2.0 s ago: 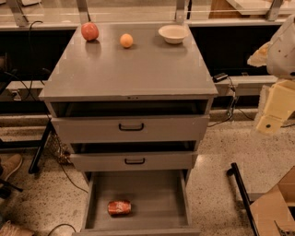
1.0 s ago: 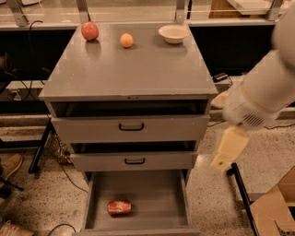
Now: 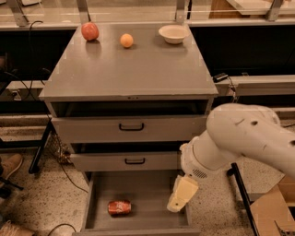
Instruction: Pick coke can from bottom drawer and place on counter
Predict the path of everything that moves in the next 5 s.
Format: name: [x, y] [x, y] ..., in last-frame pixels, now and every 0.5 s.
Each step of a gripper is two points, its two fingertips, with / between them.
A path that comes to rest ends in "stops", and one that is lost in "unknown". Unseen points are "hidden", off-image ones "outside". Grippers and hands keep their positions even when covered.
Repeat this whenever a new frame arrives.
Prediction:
robot gripper with yellow fingers: [171, 210]/[180, 148] [167, 219]/[177, 166] [153, 212]/[165, 168] [152, 218]/[164, 175] [149, 220]/[160, 177] [146, 221]/[154, 181] [141, 221]/[147, 184] [136, 222]/[142, 186] [134, 221]/[139, 185] [130, 220]/[134, 185] [127, 220]/[129, 186]

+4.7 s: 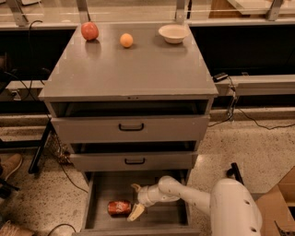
red coke can: [119, 207] [119, 207] [119, 207] [119, 207] [119, 206] [124, 202] [131, 195] [137, 188] [141, 184] [144, 179] [146, 173]
robot gripper with yellow fingers: [129, 220]/[131, 185] [125, 221]/[128, 187] [124, 221]/[125, 189] [121, 216]/[122, 196] [120, 213]/[121, 198] [125, 210]/[126, 194] [133, 203]/[133, 186] [140, 197]/[138, 179] [144, 193]/[142, 174] [148, 189]/[145, 169] [150, 182]/[146, 162]

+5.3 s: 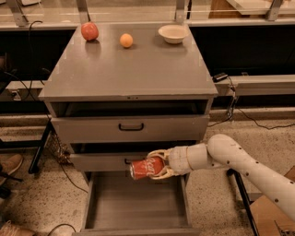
red coke can: [147, 168] [165, 148] [184, 124] [192, 111] [189, 102] [181, 85] [175, 68] [173, 67] [168, 68] [163, 67] [161, 68]
robot gripper with yellow fingers: [151, 177]/[147, 156] [169, 159]/[164, 137] [189, 136]/[183, 112] [196, 124]/[190, 98] [195, 115]/[189, 88] [186, 98]/[181, 71] [180, 81]/[176, 55] [176, 78]/[176, 56] [169, 77]/[173, 58] [163, 76]/[168, 58] [161, 77]/[168, 59]

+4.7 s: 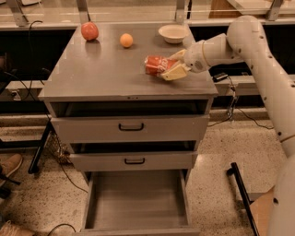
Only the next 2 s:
robot gripper with yellow fingers: [162, 77]/[167, 59] [160, 77]/[168, 60] [164, 78]/[172, 55] [170, 79]/[179, 49] [176, 81]/[186, 42]

